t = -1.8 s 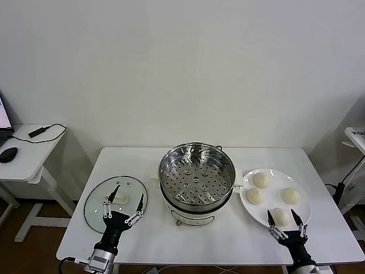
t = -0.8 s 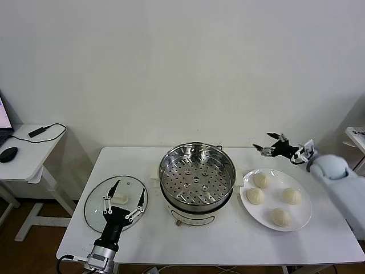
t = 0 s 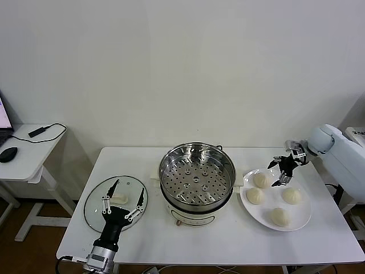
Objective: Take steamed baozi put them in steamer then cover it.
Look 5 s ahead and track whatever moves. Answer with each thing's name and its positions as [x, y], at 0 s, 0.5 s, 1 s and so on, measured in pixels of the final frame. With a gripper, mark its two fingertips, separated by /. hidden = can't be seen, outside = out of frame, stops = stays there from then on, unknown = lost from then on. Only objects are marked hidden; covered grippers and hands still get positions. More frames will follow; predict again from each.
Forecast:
white baozi: [261, 180] [261, 180] [261, 181] [262, 178] [251, 159] [227, 149] [204, 157] [195, 163] stops
robot's right gripper: [272, 168]/[275, 186] [268, 170]/[271, 187] [266, 172]/[269, 187] [267, 172]/[271, 186] [256, 148]/[266, 161] [223, 138]/[238, 148] [201, 150]/[215, 157] [191, 156]/[208, 162] [198, 150]/[217, 161] [248, 148]/[262, 166] [261, 173]/[270, 192]

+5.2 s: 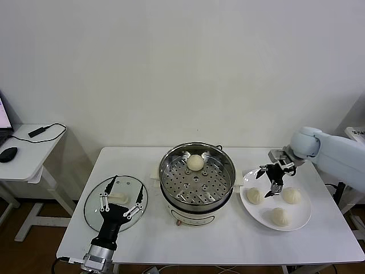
white baozi: [255, 196] [255, 196] [255, 196] [256, 187] [242, 161] [207, 163] [195, 170] [182, 176] stops
robot's right gripper: [260, 177]/[269, 196] [258, 182]/[264, 201] [257, 187]/[261, 202] [260, 182]/[266, 196] [244, 150]/[253, 164] [205, 156]/[214, 170] [185, 164]/[193, 177] [179, 167]/[188, 184] [190, 157]/[201, 176] [254, 157]/[269, 175] [277, 192]/[293, 212]

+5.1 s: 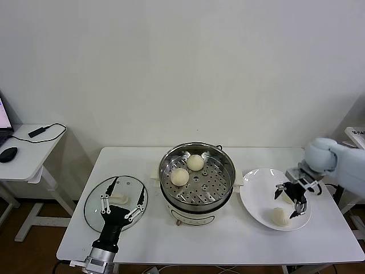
white baozi: [280, 216] [280, 216] [281, 216] [254, 201] [228, 186] [209, 182] [202, 191] stops
robot's right gripper: [278, 197]/[293, 216] [278, 205]/[291, 224] [279, 208]/[289, 223] [266, 174]/[277, 188] [223, 157]/[239, 166] [204, 180]/[222, 182] [195, 190]/[214, 189] [193, 188]/[215, 186] [227, 151]/[248, 163] [282, 154]/[295, 173] [295, 176]/[304, 195]

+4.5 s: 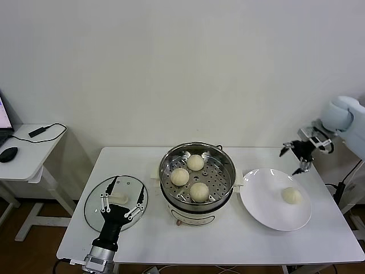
white baozi: [291, 196] [291, 196] [291, 196] [290, 190] [278, 174] [237, 156] [217, 167] [217, 172] [216, 175] stops
robot's left gripper: [116, 177]/[144, 185] [116, 177]/[143, 186] [115, 177]/[142, 186] [114, 176]/[142, 184] [117, 175]/[144, 183] [117, 174]/[144, 182] [115, 172]/[143, 180] [112, 171]/[141, 179] [111, 170]/[140, 178] [113, 169]/[141, 178] [113, 168]/[137, 179]
robot's right gripper: [282, 154]/[295, 173] [295, 176]/[304, 195] [294, 185]/[301, 204] [294, 189]/[299, 203] [285, 168]/[290, 181] [238, 146]/[245, 160] [219, 158]/[227, 172] [218, 164]/[225, 178] [216, 161]/[226, 179] [191, 130]/[193, 152] [218, 83]/[199, 100]

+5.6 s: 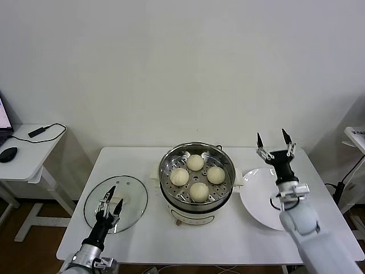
glass lid with white handle: [116, 204] [116, 204] [116, 204] [116, 204] [116, 204] [115, 203] [105, 186] [126, 171] [159, 161] [185, 164] [195, 167]
robot's left gripper: [115, 185]/[124, 198] [115, 191]/[117, 204] [115, 186]/[116, 199] [116, 182]/[117, 195] [116, 181]/[116, 191] [116, 185]/[116, 188] [105, 173]/[106, 175] [104, 138]/[105, 140] [145, 130]/[147, 133] [177, 138]/[178, 141] [192, 142]/[192, 144]
robot's right gripper: [285, 126]/[260, 131] [293, 154]/[267, 155] [296, 163]/[271, 164] [297, 165]/[272, 165] [298, 163]/[272, 164] [301, 162]/[275, 163] [299, 159]/[273, 161] [298, 159]/[272, 160] [295, 159]/[269, 160] stops

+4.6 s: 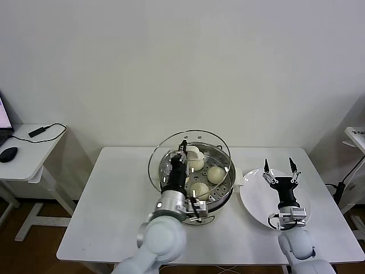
glass lid with white handle: [189, 165] [197, 168] [197, 170] [197, 172] stops
robot's left gripper: [182, 139]/[183, 142] [194, 143]/[194, 145] [197, 145]/[197, 147] [198, 148]/[198, 151] [198, 150]/[198, 152] [197, 151]/[196, 153] [196, 149]/[196, 157] [196, 144]/[201, 162] [160, 140]/[173, 159] [146, 144]/[168, 158] [136, 152]/[159, 163]
robot's right gripper: [293, 159]/[269, 160] [294, 160]/[270, 161] [294, 160]/[270, 161] [295, 160]/[271, 161] [295, 160]/[271, 161] [295, 160]/[271, 160] [295, 160]/[271, 161] [293, 158]/[269, 159] [295, 159]/[271, 160] [295, 169]/[271, 169] [294, 174]/[271, 174]

